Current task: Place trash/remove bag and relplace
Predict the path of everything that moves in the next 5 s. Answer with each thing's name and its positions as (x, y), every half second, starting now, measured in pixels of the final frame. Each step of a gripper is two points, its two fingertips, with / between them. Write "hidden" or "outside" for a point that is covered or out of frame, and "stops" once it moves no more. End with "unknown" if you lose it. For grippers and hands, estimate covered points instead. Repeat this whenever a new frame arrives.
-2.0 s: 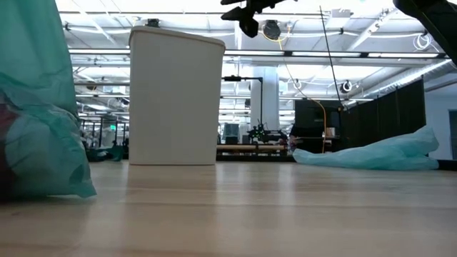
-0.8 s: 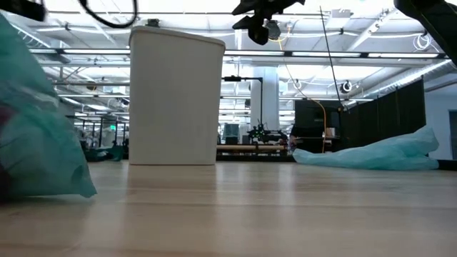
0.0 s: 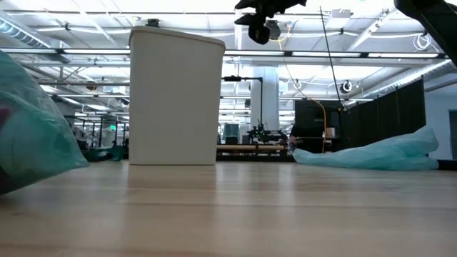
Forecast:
robot's right gripper: (236, 7)/(235, 20) outside outside outside outside outside outside/(302, 8) (308, 8)/(309, 22) (323, 42)/(326, 51) (351, 112)/(359, 115) (363, 125)/(372, 125)

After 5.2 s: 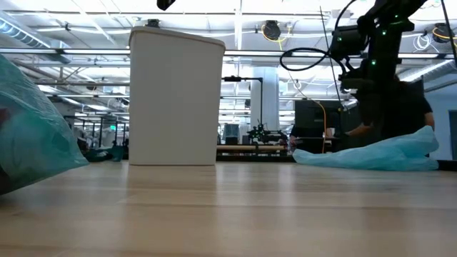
empty teal trash bag: (381, 153) (381, 153) (380, 153) (379, 153) (379, 153) (359, 138) (308, 88) (304, 87) (306, 72) (310, 118) (348, 50)
robot's right gripper: (365, 125)/(374, 125) (379, 141)/(388, 141) (377, 138)/(377, 138) (367, 117)/(374, 119) (375, 137)/(394, 140) (358, 130)/(358, 130) (306, 39)/(306, 39) (326, 61)/(326, 61) (342, 59)/(342, 59) (352, 69)/(352, 69) (348, 64)/(348, 64)

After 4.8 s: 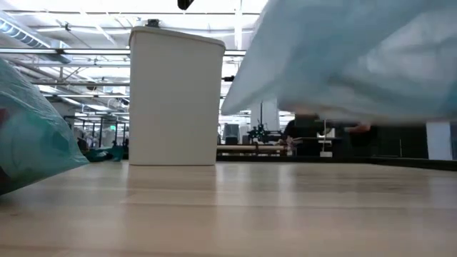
empty teal trash bag: (346, 56) (350, 41) (324, 95) (302, 138) (295, 144) (293, 146) (293, 146) (316, 146) (325, 118) (306, 80) (207, 39)
robot's left gripper: outside outside outside outside (171, 6)/(171, 4) (172, 65)/(183, 29) (150, 84)/(167, 59) (150, 97)/(166, 66) (224, 46)/(228, 33) outside outside
robot's right gripper: outside outside (355, 91)/(355, 91) (313, 45)/(314, 50) (304, 15)/(305, 51) (305, 15)/(305, 50) outside/(316, 39) outside/(316, 39) outside/(316, 39) outside outside

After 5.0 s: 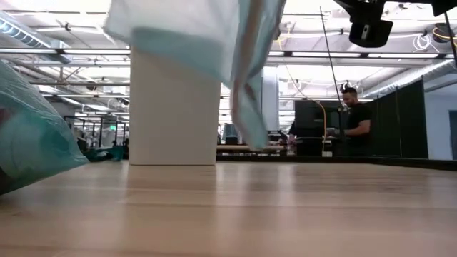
empty teal trash bag: (207, 39) (204, 54) (286, 96) (310, 112) (334, 127) (343, 132) (347, 134) (350, 138) (344, 148) (336, 158) (336, 158)
robot's left gripper: outside outside outside outside outside outside outside outside outside (209, 16)/(208, 3) (196, 82)/(201, 71)
robot's right gripper: outside outside outside outside outside outside outside outside (326, 7)/(332, 38) (330, 29)/(337, 44) (306, 42)/(313, 58)

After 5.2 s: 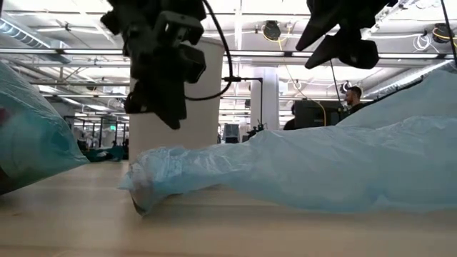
empty teal trash bag: (336, 158) (336, 158) (330, 146) (324, 133) (319, 124) (315, 116) (311, 109) (301, 97) (302, 87) (311, 80) (323, 74)
robot's left gripper: (178, 112)/(184, 103) (178, 132)/(188, 119) (204, 148)/(215, 133) (226, 124)/(226, 124) outside outside outside outside outside outside (182, 15)/(186, 8)
robot's right gripper: (300, 51)/(308, 67) (299, 52)/(307, 68) (299, 52)/(307, 68) (298, 51)/(307, 67) outside/(281, 22) outside/(286, 4) outside/(274, 9) outside/(264, 24) outside outside outside

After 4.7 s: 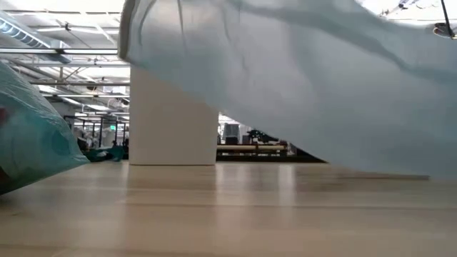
empty teal trash bag: (314, 77) (328, 71) (353, 66) (388, 26) (413, 6) (405, 3) (395, 4) (392, 5) stops
white trash bin: (175, 97) (175, 97) (175, 97) (210, 84) (258, 69) (296, 60) (293, 56) (232, 56) (226, 66) (234, 80) (234, 80)
robot's left gripper: outside (181, 23)/(184, 14) (179, 48)/(179, 46) (208, 22)/(208, 22) outside outside (223, 15)/(223, 15) outside outside outside outside

